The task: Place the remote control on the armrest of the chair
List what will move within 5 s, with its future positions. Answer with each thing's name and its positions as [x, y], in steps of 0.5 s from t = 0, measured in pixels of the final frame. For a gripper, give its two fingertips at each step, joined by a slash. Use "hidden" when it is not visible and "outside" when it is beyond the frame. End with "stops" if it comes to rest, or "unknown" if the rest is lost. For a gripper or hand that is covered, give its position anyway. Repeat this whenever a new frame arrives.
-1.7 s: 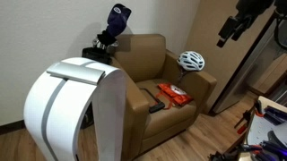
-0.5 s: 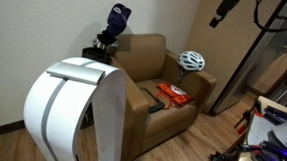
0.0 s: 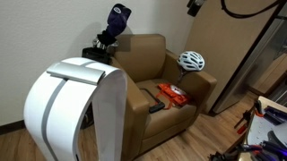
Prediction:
silver remote control: [76, 73] [76, 73] [76, 73] [76, 73] [76, 73] [76, 73] [76, 73] [75, 72] [77, 60] [89, 26] [105, 5]
gripper: [191, 8]/[191, 15] [185, 9]/[187, 16] [164, 14]/[161, 21] [126, 30]/[116, 46] [123, 33]/[112, 50] [106, 49]/[90, 76] [100, 62]/[84, 93] [93, 67]/[83, 85] [90, 66]/[84, 77] [101, 10]/[94, 14] [105, 7]/[97, 12]

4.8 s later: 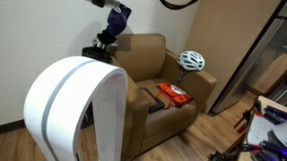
silver remote control: [101, 1] [109, 10] [117, 19] [126, 42] [128, 43] [136, 48] [142, 55] [143, 64] [140, 77] [137, 81] [135, 84]
gripper: [105, 3]/[98, 7] [109, 11]/[102, 15] [124, 21]/[118, 23] [131, 44]/[126, 46] [133, 45]/[127, 46] [142, 50]/[137, 50] [146, 56]/[140, 56] [148, 67]/[143, 67] [144, 78]/[139, 79] [141, 83]/[136, 84] [138, 85]/[133, 86]

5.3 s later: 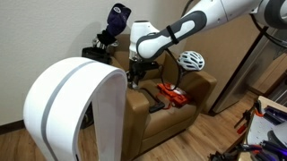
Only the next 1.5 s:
gripper: [137, 85]/[132, 86] [136, 88]/[131, 89] [138, 86]/[128, 88] [138, 79]/[124, 81]

